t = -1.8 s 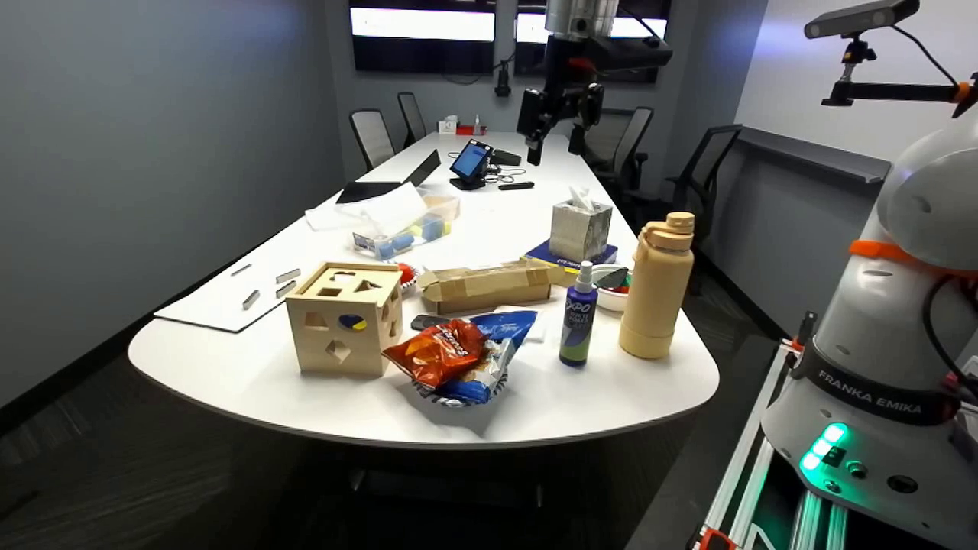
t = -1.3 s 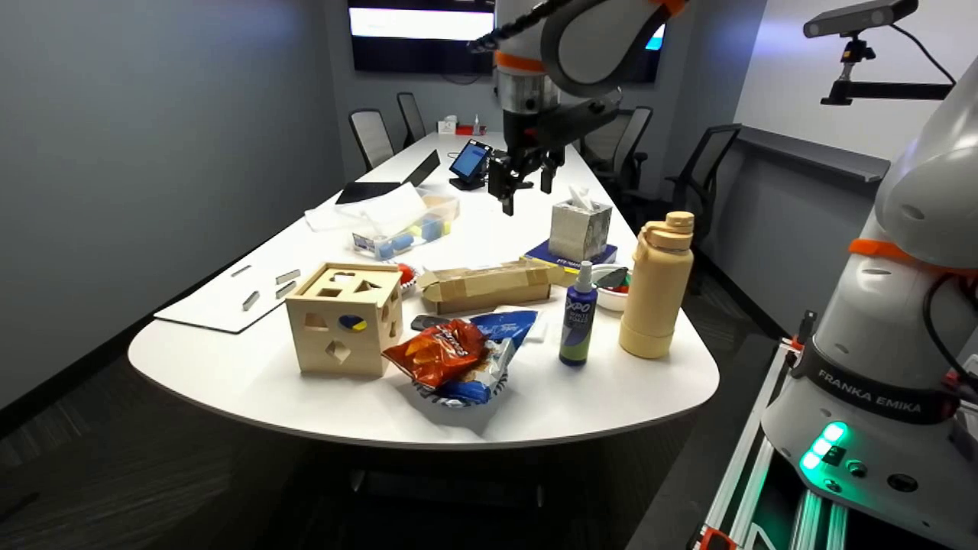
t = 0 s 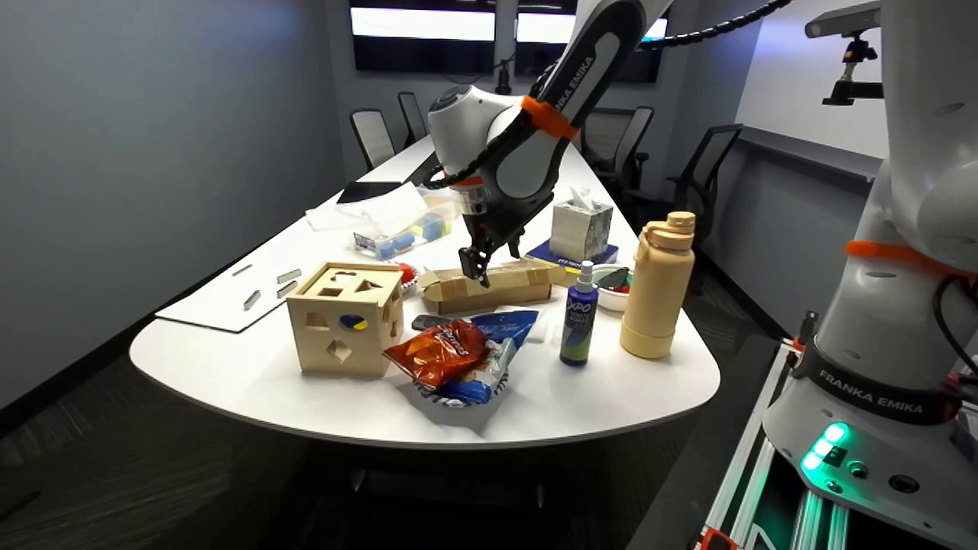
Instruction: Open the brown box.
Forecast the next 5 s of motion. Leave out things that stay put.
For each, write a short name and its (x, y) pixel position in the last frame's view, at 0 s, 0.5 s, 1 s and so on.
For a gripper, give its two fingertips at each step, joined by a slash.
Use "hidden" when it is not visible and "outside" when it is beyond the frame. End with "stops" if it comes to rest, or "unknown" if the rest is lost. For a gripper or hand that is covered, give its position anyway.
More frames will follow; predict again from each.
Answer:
gripper: (514, 257)/(487, 284) (510, 265)/(484, 292) (508, 270)/(484, 297) (505, 271)/(487, 300) (500, 270)/(484, 300) (498, 271)/(484, 301) (490, 268)/(480, 298) (492, 264)/(482, 295) (489, 263)/(484, 296) (491, 272)/(490, 306) (490, 275)/(490, 301)

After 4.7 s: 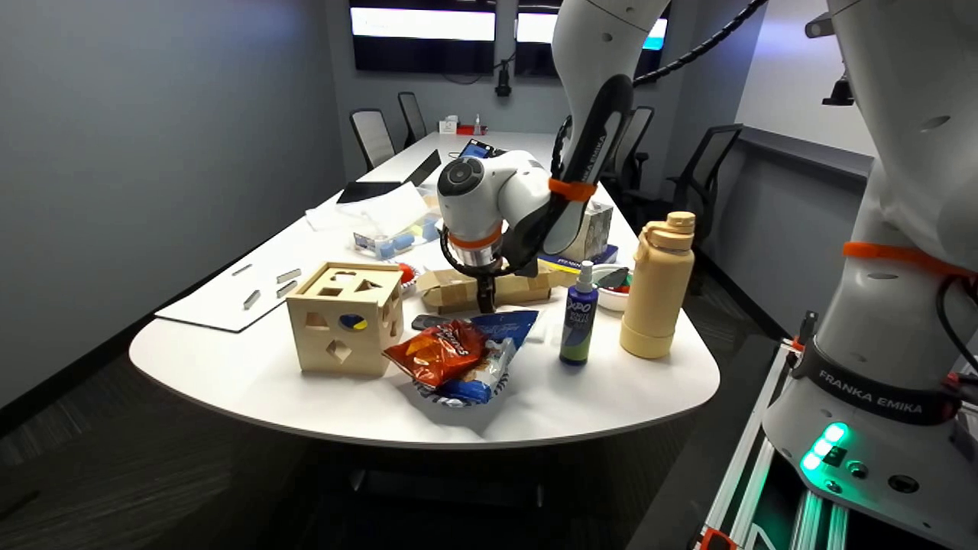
gripper: (491, 274)/(491, 309) (490, 275)/(490, 298) (489, 276)/(489, 294) (490, 276)/(491, 291) (493, 268)/(492, 284) (495, 263)/(494, 282) (498, 252)/(496, 274) (499, 236)/(494, 271) (501, 232)/(497, 267) (493, 254)/(491, 290) (494, 258)/(490, 295)

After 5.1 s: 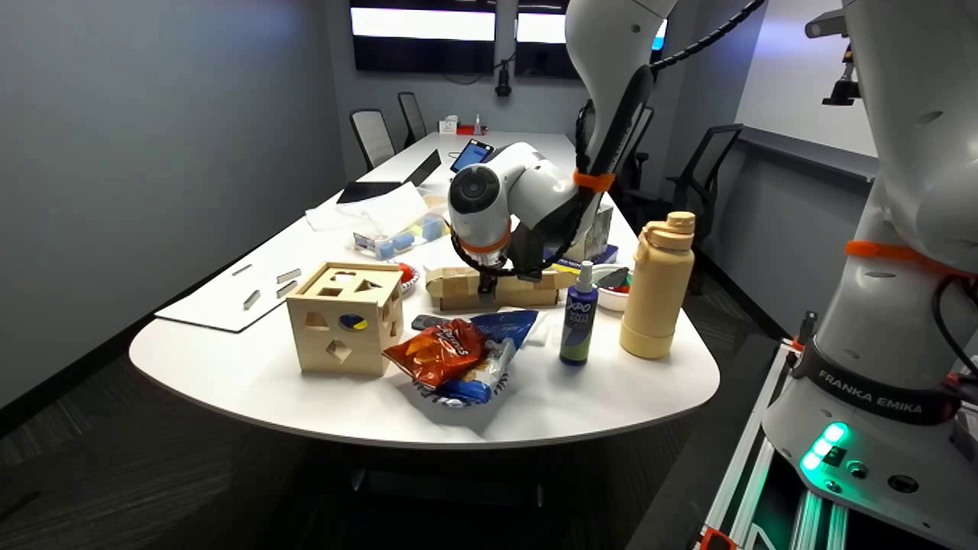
brown cardboard box: (495, 287) (495, 286) (494, 284) (494, 278) (494, 272) (493, 266) (492, 262) (492, 263) (492, 267) stops
gripper: (494, 257)/(490, 295) (494, 253)/(488, 290) (493, 248)/(486, 285) (494, 236)/(486, 273) (499, 220)/(487, 256) (504, 206)/(490, 241) (506, 196)/(489, 229) (506, 200)/(489, 232) (505, 209)/(488, 240) (502, 220)/(487, 251) (500, 221)/(487, 252)

